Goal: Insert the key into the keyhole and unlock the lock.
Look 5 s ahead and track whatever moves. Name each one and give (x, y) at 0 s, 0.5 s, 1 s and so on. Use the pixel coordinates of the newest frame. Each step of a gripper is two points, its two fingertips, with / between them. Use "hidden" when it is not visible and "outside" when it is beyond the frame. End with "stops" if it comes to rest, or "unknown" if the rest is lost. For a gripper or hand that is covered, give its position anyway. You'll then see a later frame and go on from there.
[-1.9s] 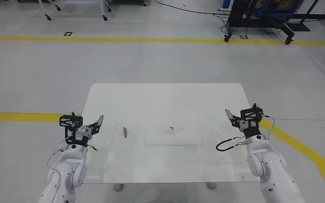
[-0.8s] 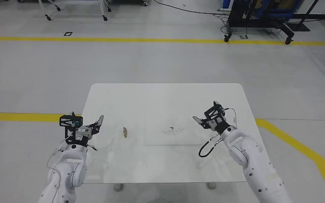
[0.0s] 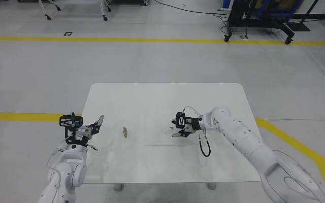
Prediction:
small silver key: (172, 128) (172, 128) (171, 126) (173, 119) (175, 114) (177, 112) (175, 111) (169, 111) (156, 110) (151, 114) (149, 116)
robot's left gripper: (74, 113)/(106, 117) (74, 113)/(106, 117) (74, 113)/(106, 117) (74, 113)/(106, 117) (74, 113)/(106, 117) (75, 112)/(107, 116) (121, 107)/(133, 116) (132, 112)/(130, 115) (138, 115)/(137, 122) (144, 115)/(145, 120) (148, 114)/(148, 115)
robot's right gripper: (173, 139)/(173, 122) (171, 133)/(171, 122) (170, 127)/(170, 127) (169, 123)/(169, 123) (183, 112)/(184, 111) (184, 112)/(184, 112) (181, 106)/(182, 106) (174, 107)/(174, 107) (158, 105)/(158, 105) (152, 110)/(152, 110) (148, 112)/(148, 112)

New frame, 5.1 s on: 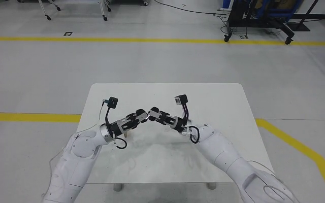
small silver key: (148, 117) (149, 116) (149, 115) (149, 113) (145, 109) (149, 117) (156, 131) (157, 132) (161, 131) (176, 118) (190, 112)
robot's left gripper: (148, 114)/(148, 114) (148, 114)/(149, 115) (149, 116)/(149, 116) (148, 114)/(148, 114) (142, 111)/(143, 111) (147, 118)/(147, 118) (155, 132)/(155, 132) (155, 132)/(155, 132) (156, 133)/(156, 133) (145, 120)/(152, 128) (144, 119)/(152, 129)
robot's right gripper: (149, 112)/(149, 112) (150, 110)/(150, 110) (149, 110)/(149, 110) (151, 111)/(149, 111) (159, 112)/(153, 109) (157, 122)/(159, 111) (160, 135)/(161, 125) (158, 134)/(159, 131) (159, 135)/(159, 134) (174, 121)/(174, 120) (192, 114)/(192, 114)

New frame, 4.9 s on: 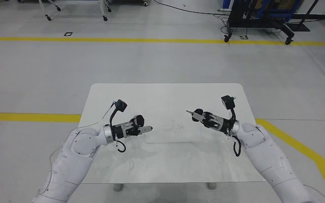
brass padlock: hidden (125, 132) (125, 132) (125, 132) (126, 132) (127, 132) (128, 133) (128, 131) (128, 129) (128, 125) (134, 122)
robot's left gripper: (144, 120)/(151, 129) (115, 115)/(132, 129) (112, 129)/(133, 141) (120, 128)/(131, 133) (124, 131)/(127, 133) (127, 133)/(127, 133) (121, 128)/(135, 135) (128, 131)/(129, 131) (129, 128)/(129, 128) (128, 123)/(129, 124) (131, 121)/(131, 121)

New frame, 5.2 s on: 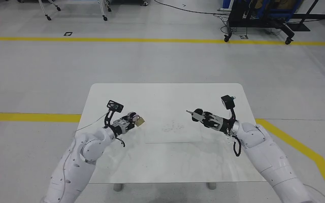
small silver key: (190, 112) (188, 111) (188, 106) (189, 102) (188, 101) (186, 98) (183, 101) (179, 104) (175, 107) (170, 111) (166, 113)
brass padlock: (139, 121) (142, 124) (145, 119) (149, 115) (157, 112) (161, 107) stops
robot's left gripper: (139, 117)/(139, 117) (143, 119)/(143, 119) (149, 111)/(149, 111) (148, 110)/(148, 110) (161, 109)/(161, 109) (164, 104)/(164, 104) (164, 102)/(164, 102) (163, 103)/(163, 103) (164, 104)/(164, 104) (162, 102)/(162, 102) (162, 102)/(162, 102)
robot's right gripper: (192, 114)/(192, 114) (190, 113)/(190, 113) (191, 104)/(191, 104) (191, 104)/(191, 104) (190, 104)/(190, 103) (188, 99)/(188, 99) (183, 100)/(183, 101) (180, 106)/(180, 107) (174, 111)/(174, 111) (169, 112)/(169, 112) (167, 114)/(167, 114)

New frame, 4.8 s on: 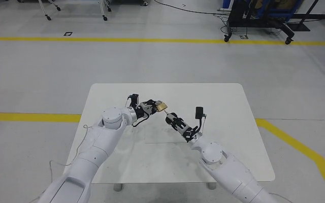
robot's right gripper: (167, 114)/(167, 114) (167, 114)/(167, 114) (167, 113)/(167, 113) (166, 111)/(166, 111) (164, 110)/(164, 110) (164, 106)/(167, 116) (170, 104)/(166, 119) (167, 110)/(162, 119) (167, 107)/(163, 114) (165, 109)/(163, 112) (168, 110)/(168, 110)

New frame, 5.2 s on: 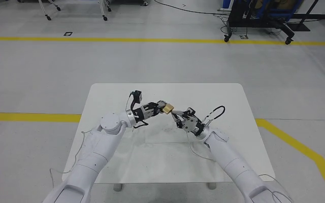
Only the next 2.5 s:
small silver key: (171, 112) (173, 118) (175, 124) (177, 129) stops
brass padlock: (167, 108) (169, 114) (171, 120) (172, 124) stops
robot's left gripper: (166, 103)/(166, 103) (166, 104)/(166, 103) (169, 109)/(169, 109) (171, 120)/(171, 120) (168, 122)/(173, 120) (160, 116)/(179, 116)
robot's right gripper: (171, 110)/(171, 110) (173, 109)/(170, 114) (223, 102)/(200, 116) (227, 102)/(204, 115) stops

